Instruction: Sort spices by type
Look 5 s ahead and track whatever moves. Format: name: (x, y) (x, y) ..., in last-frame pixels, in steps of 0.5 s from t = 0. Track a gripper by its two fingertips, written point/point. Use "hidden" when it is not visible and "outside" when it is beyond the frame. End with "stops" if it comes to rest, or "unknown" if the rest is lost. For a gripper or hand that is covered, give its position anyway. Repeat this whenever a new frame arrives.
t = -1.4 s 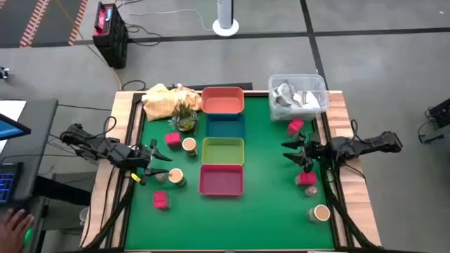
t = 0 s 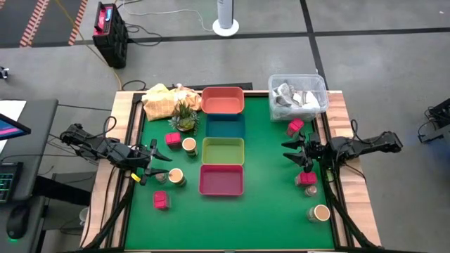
robot's left gripper: (172, 162)/(169, 172) (172, 162)/(169, 172) (171, 159)/(169, 169) (170, 151)/(168, 160) (167, 144)/(166, 154) (169, 139)/(169, 149) (171, 142)/(172, 152) (177, 165)/(176, 176) (179, 168)/(177, 186) stops
robot's right gripper: (283, 154)/(281, 145) (283, 154)/(281, 145) (283, 154)/(281, 145) (283, 154)/(281, 145) (284, 153)/(282, 143) (283, 150)/(282, 140) (280, 143)/(282, 133) (270, 142)/(274, 131) (263, 143)/(268, 132) stops

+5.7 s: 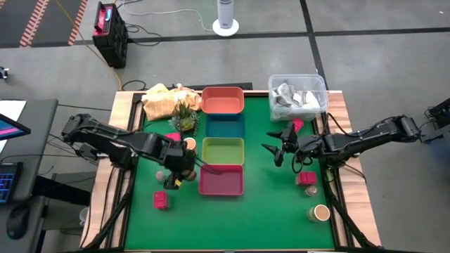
spice jar with tan lid: (188, 173) (197, 147) (205, 120) (213, 94) (218, 99) hidden hidden (219, 100) stops
spice jar with tan lid: (190, 147) (190, 147) (190, 147) (190, 147) (190, 147) (190, 147) (190, 147) (190, 147) (190, 147) (190, 147) (201, 129)
robot's left gripper: (189, 163)/(186, 176) (206, 128)/(207, 141) (215, 102)/(217, 113) (208, 91)/(211, 101) (209, 92)/(212, 105) (213, 105)/(213, 121) (197, 131)/(196, 149) (191, 137)/(191, 153) (192, 141)/(191, 156) (189, 143)/(188, 155) (201, 123)/(200, 136)
robot's right gripper: (261, 144)/(266, 134) (260, 144)/(265, 133) (259, 148)/(264, 137) (260, 152)/(264, 141) (260, 151)/(264, 140) (260, 151)/(264, 140) (261, 155)/(265, 144) (260, 147)/(265, 137) stops

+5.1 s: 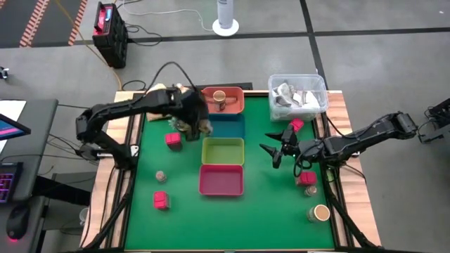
spice jar with tan lid: (219, 100) (219, 100) (221, 99) (223, 98) (228, 97) (233, 96) stops
spice jar with tan lid: (204, 125) (212, 105) (213, 103) stops
robot's left gripper: (203, 116)/(203, 128) (209, 99)/(211, 109) (209, 97)/(211, 107) (205, 91)/(209, 103) (208, 92)/(211, 104) (223, 125)/(222, 139) (207, 138)/(206, 153) (206, 138)/(206, 153) stops
robot's right gripper: (260, 145)/(265, 134) (260, 145)/(265, 134) (260, 145)/(265, 134) (260, 145)/(265, 134) (260, 146)/(265, 136) (266, 153)/(272, 142) (275, 182)/(280, 169) (298, 218)/(305, 200) (316, 221)/(326, 203) (319, 219)/(329, 202) (315, 218)/(322, 206)

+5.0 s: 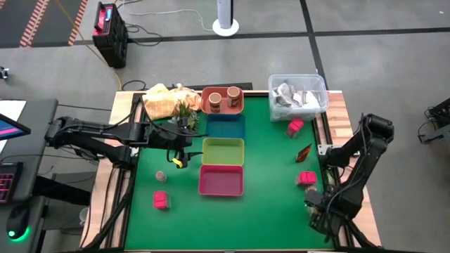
spice jar with tan lid: (317, 212) (292, 208) (262, 163) (250, 138) hidden hidden hidden (231, 105) stops
robot's left gripper: (203, 137)/(203, 152) (200, 135)/(199, 149) (203, 130)/(204, 144) (205, 136)/(204, 150) (200, 128)/(202, 141) (197, 127)/(199, 140) (197, 128)/(198, 141) (190, 131)/(192, 144) (187, 141)/(188, 154) (179, 159)/(177, 173) (163, 187)/(154, 200)
robot's right gripper: (315, 218)/(322, 206) (292, 213)/(297, 200) (264, 167)/(267, 154) (248, 128)/(244, 115) (234, 112)/(232, 99) (236, 110)/(235, 98) (236, 111)/(236, 96) (237, 105)/(241, 90) (235, 147)/(238, 132) (242, 162)/(248, 148) (242, 142)/(250, 129)

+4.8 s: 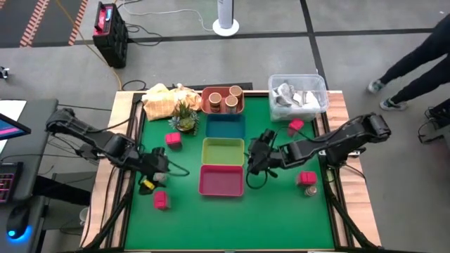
robot's left gripper: (170, 174)/(165, 188) (163, 187)/(154, 200) (162, 168)/(157, 181) (164, 170)/(160, 183) (162, 170)/(158, 183) (164, 174)/(161, 181) (162, 176)/(161, 179) (163, 174)/(162, 176) (163, 171)/(162, 178) stops

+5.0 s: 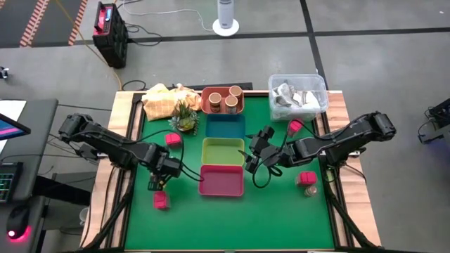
robot's left gripper: (162, 168)/(160, 178) (157, 169)/(155, 183) (155, 170)/(154, 181) (165, 165)/(163, 173) (197, 142)/(195, 150) (218, 128)/(217, 135) (217, 127)/(217, 134) (218, 120)/(218, 130) (204, 139)/(203, 150) (198, 146)/(197, 158) (200, 147)/(198, 159)
robot's right gripper: (239, 150)/(246, 136) (239, 150)/(246, 136) (239, 150)/(246, 136) (238, 149)/(246, 135) (243, 145)/(250, 131) (263, 135)/(270, 123) (265, 135)/(273, 123) (266, 138)/(272, 126) (265, 140)/(272, 129) (279, 179)/(288, 168) (305, 197)/(318, 191)

